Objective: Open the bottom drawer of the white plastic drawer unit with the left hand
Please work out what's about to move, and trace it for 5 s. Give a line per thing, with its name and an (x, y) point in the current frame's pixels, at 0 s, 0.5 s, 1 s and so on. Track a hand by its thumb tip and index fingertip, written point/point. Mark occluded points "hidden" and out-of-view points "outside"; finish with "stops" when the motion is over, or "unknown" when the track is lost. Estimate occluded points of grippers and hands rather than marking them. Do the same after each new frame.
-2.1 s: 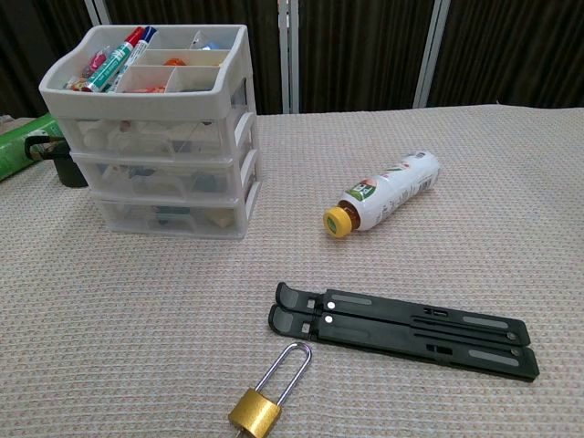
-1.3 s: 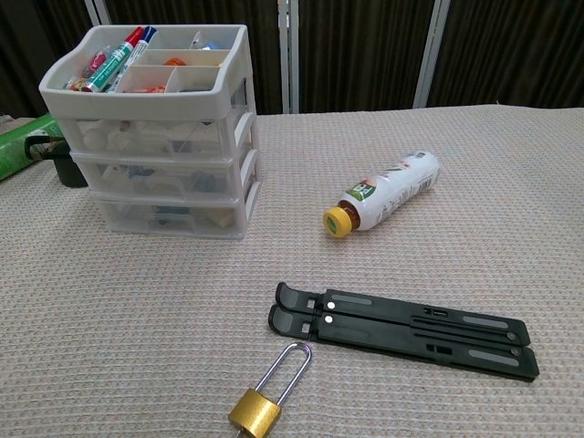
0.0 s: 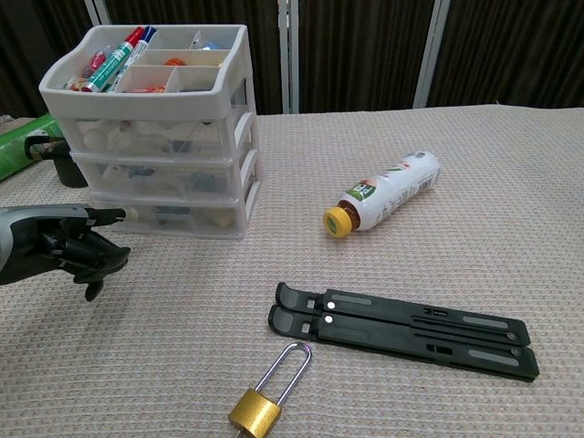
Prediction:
left robot hand: (127, 251)/(138, 214) (152, 258)/(168, 227) (167, 256)/(180, 227) (173, 257)/(184, 228) (180, 251)/(189, 225) (182, 249)/(195, 228) (179, 253)/(193, 232) (174, 259)/(190, 238) (148, 263)/(185, 252) (120, 247)/(158, 225) (101, 228)/(133, 197)

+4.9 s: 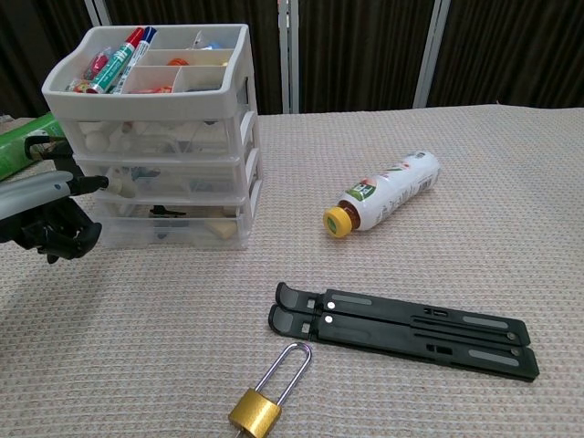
clear plastic drawer: (174, 211) (174, 211) (172, 216) (164, 235) (156, 252) (153, 259) stops
black staple remover: (167, 219) (167, 219) (165, 223) (156, 244) (148, 263) (145, 269) stops
yellow eraser block: (221, 226) (221, 226) (220, 229) (213, 252) (205, 273) (203, 280) stops
small green stamp: hidden hidden hidden (190, 213) (183, 231) (181, 236) stops
white staple box: (232, 203) (232, 203) (231, 207) (226, 225) (221, 242) (219, 248) stops
left robot hand: (98, 227)/(133, 193) (112, 232)/(134, 210) (117, 244)/(141, 227) (103, 263)/(136, 255) (88, 280)/(123, 276) (81, 284)/(120, 276) (75, 268)/(112, 262) (72, 251)/(97, 248) (84, 249)/(97, 243) (110, 255)/(124, 246) (118, 254)/(129, 243)

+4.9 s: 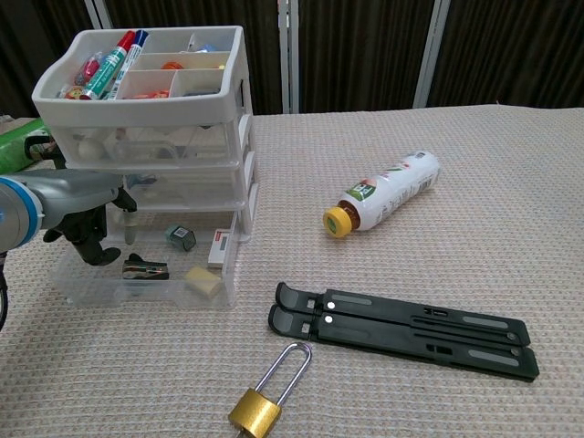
black staple remover: (145, 270) (145, 270) (145, 270) (145, 270) (145, 271) (134, 280) (139, 266) (112, 243) (35, 242) (5, 273) (13, 286)
left robot hand: (118, 252)/(130, 243) (120, 258)/(127, 245) (126, 261)/(131, 248) (132, 265)/(135, 255) (133, 268)/(136, 260) (135, 266)/(140, 262) (141, 250)/(145, 244) (112, 222)/(115, 221) (32, 223)/(36, 220) (7, 250)/(14, 232) outside

